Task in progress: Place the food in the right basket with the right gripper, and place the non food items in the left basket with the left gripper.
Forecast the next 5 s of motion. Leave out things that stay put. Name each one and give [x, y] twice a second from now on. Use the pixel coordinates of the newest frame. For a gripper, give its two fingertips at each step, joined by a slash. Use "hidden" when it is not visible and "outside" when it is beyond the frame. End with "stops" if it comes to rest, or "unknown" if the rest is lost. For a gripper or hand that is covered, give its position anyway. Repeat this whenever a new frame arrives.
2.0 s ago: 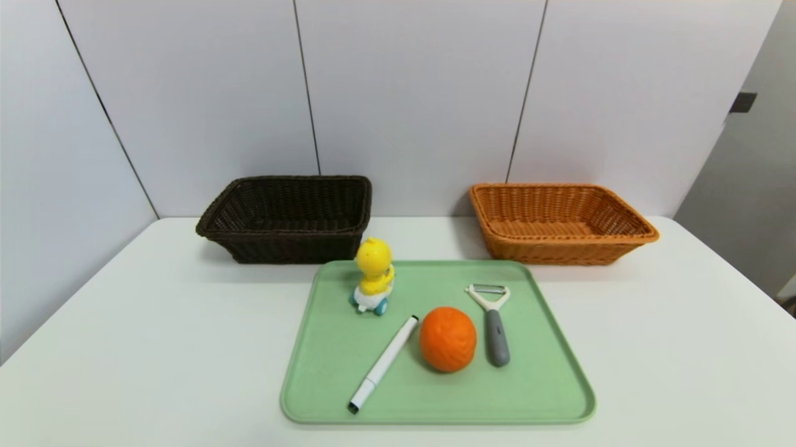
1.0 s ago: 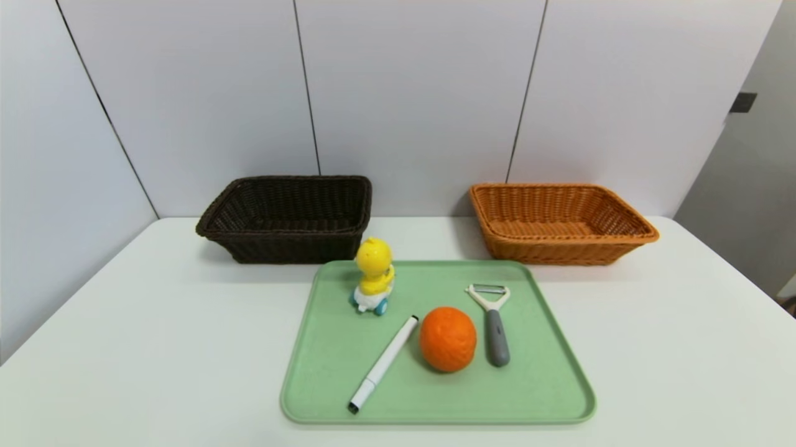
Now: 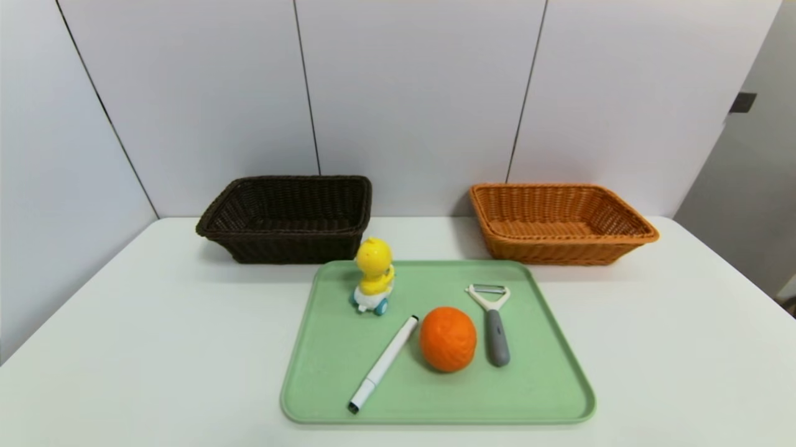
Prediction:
orange fruit: [448, 339] [448, 339] [448, 339] [448, 339] [448, 339] [448, 339] [448, 339] [449, 340] [453, 341] [456, 321] [469, 238]
robot's left gripper: outside outside/[68, 409] [101, 215]/[173, 225] [198, 225]/[267, 227] [247, 246]/[313, 251] [248, 270]/[314, 280] [248, 262]/[315, 272] [255, 260]/[321, 269] [257, 261]/[323, 271] [256, 264]/[322, 273] [253, 269]/[319, 279]
robot's right gripper: outside outside [579, 154]/[651, 151] [474, 251]/[550, 253] [452, 296]/[529, 293] [421, 324]/[495, 316] [417, 335]/[487, 324] [418, 345]/[486, 334] [430, 347]/[476, 339] [427, 333]/[473, 327] [453, 205]/[495, 213]

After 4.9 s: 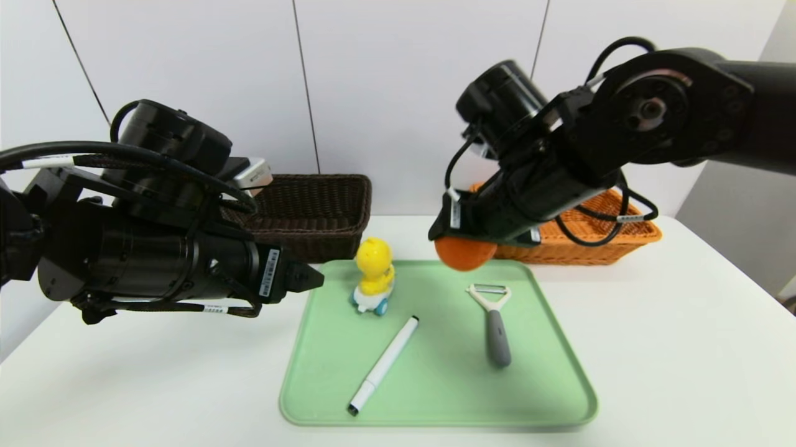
orange fruit: [465, 240] [495, 227] [526, 215] [550, 205] [544, 212] stops
robot's left gripper: [253, 268]/[319, 279] [259, 268]/[326, 279] [263, 264]/[330, 275] [268, 267]/[334, 278] [282, 252]/[347, 258] [282, 252]/[347, 257] [286, 268]/[353, 277] [317, 292]/[382, 307] [333, 295]/[396, 309] [345, 290]/[406, 301] [350, 290]/[409, 299]
robot's right gripper: [443, 226]/[487, 232] [516, 162]/[553, 172] [535, 195]/[568, 203] [537, 199]/[569, 208] [534, 200]/[574, 210] [536, 191]/[582, 200] [543, 137]/[597, 147] [580, 134]/[647, 144] [611, 152]/[681, 164] [611, 156]/[681, 167] [609, 161]/[679, 173]

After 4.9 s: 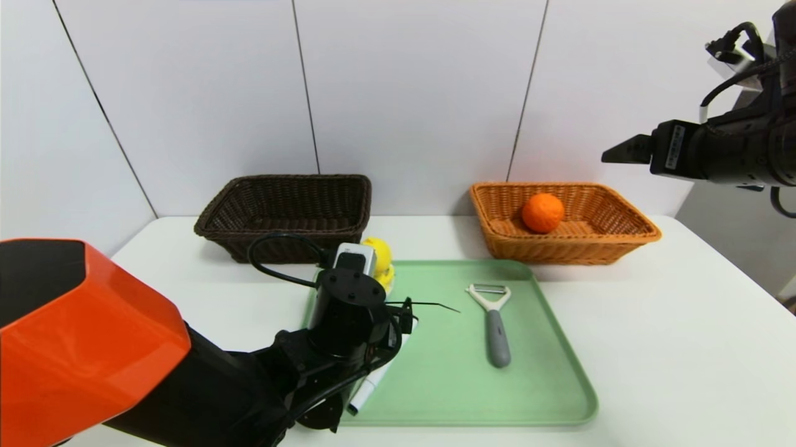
yellow duck toy: [373, 277] [373, 277] [373, 277] [373, 277] [373, 277] [373, 277] [373, 277] [370, 276] [369, 271] [373, 259] [380, 234]
robot's left gripper: [349, 291]/[408, 299] [352, 290]/[410, 298] [353, 280]/[408, 286] [353, 279]/[407, 285] [351, 278]/[405, 283] [352, 277]/[405, 282] [359, 276]/[398, 279] [364, 274]/[392, 276] [364, 270]/[390, 272] [367, 258]/[396, 262] [376, 246]/[408, 251]
robot's right gripper: [609, 161]/[680, 172] [607, 168]/[677, 179] [603, 178]/[672, 188] [602, 183]/[670, 192] [597, 186]/[665, 195] [596, 191]/[664, 199] [597, 193]/[665, 202] [597, 197]/[665, 206] [597, 202]/[666, 210] [598, 204]/[667, 212] [602, 211]/[671, 219]

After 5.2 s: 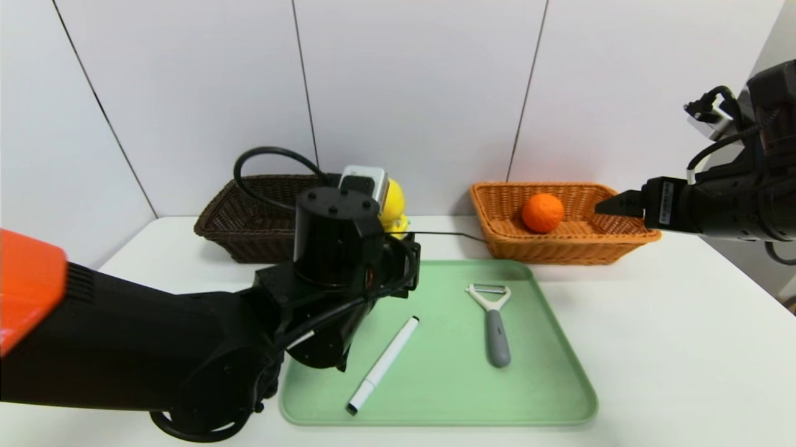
yellow duck toy: [383, 223] [300, 143] [234, 129] [241, 151] [247, 171] [252, 181] [257, 191] [261, 199] [261, 199] [261, 199] [272, 201]
robot's left gripper: [377, 226]/[411, 231] [293, 158]/[325, 157] [242, 153]/[269, 150] [246, 165]/[272, 165] [248, 188]/[272, 188] [255, 200]/[278, 200] [258, 208]/[281, 208] [261, 212]/[283, 211] stops
robot's right gripper: [603, 212]/[673, 220] [603, 215]/[673, 222] [604, 222]/[674, 229] [606, 236]/[676, 243] [608, 235]/[679, 242] [609, 236]/[680, 243] [609, 244]/[680, 250] [598, 237]/[664, 241] [590, 253]/[649, 240] [606, 250]/[666, 238] [607, 252]/[667, 241]

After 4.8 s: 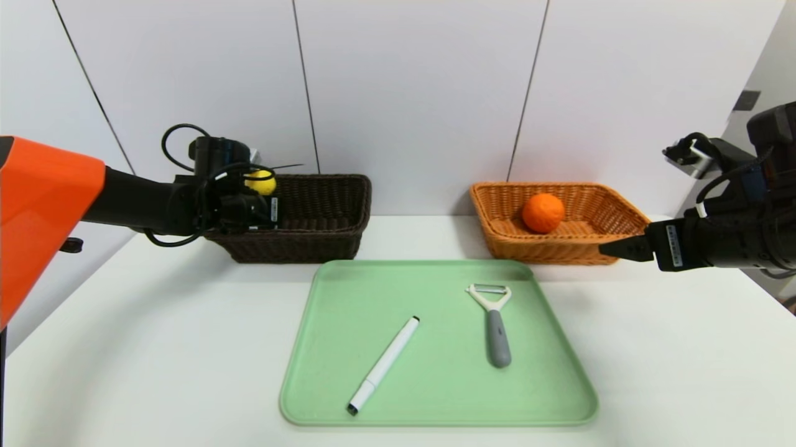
yellow duck toy: [262, 200] [285, 202] [289, 204] [289, 204] hidden hidden hidden hidden [289, 204] stops
robot's left gripper: [259, 211]/[284, 211] [251, 195]/[289, 194] [252, 137]/[301, 135] [323, 222]/[382, 235] [334, 315]/[395, 357] [352, 329]/[412, 370] [358, 329]/[414, 368] [362, 332]/[417, 370] [363, 335]/[417, 372] [363, 337]/[417, 373] [369, 343]/[409, 368]
robot's right gripper: [607, 251]/[667, 240] [608, 256]/[669, 245] [611, 263]/[673, 252] [616, 271]/[678, 259] [619, 278]/[681, 265] [619, 281]/[682, 268] [619, 284]/[682, 271] [619, 287]/[681, 274] [621, 291]/[684, 277] stops

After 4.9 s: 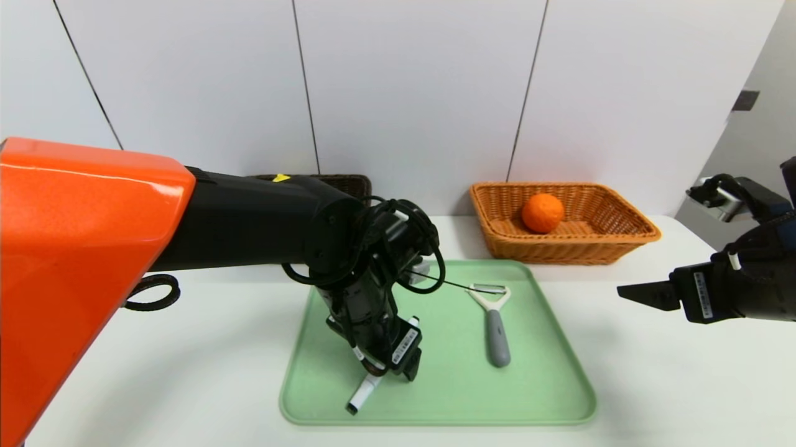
white marker pen: [383, 364] [382, 362] [383, 352] [385, 281] [323, 179] [253, 166] [249, 184] [260, 198] [258, 205] [256, 209] [256, 215]
robot's left gripper: [367, 341]/[411, 370] [388, 356]/[392, 359] [388, 347]/[392, 349] [397, 270]/[402, 271] [318, 161]/[322, 161] [243, 162]/[247, 161] [250, 182]/[254, 180] [262, 191]/[265, 190] [259, 202]/[263, 200] [258, 207]/[261, 205] [254, 212]/[265, 207]
robot's right gripper: [624, 293]/[688, 279] [627, 293]/[691, 279] [630, 294]/[694, 280] [636, 305]/[701, 290] [640, 311]/[705, 296] [646, 313]/[713, 298] [653, 322]/[722, 306] [653, 322]/[722, 306] [653, 325]/[722, 309] [655, 328]/[724, 311] [658, 329]/[728, 312]

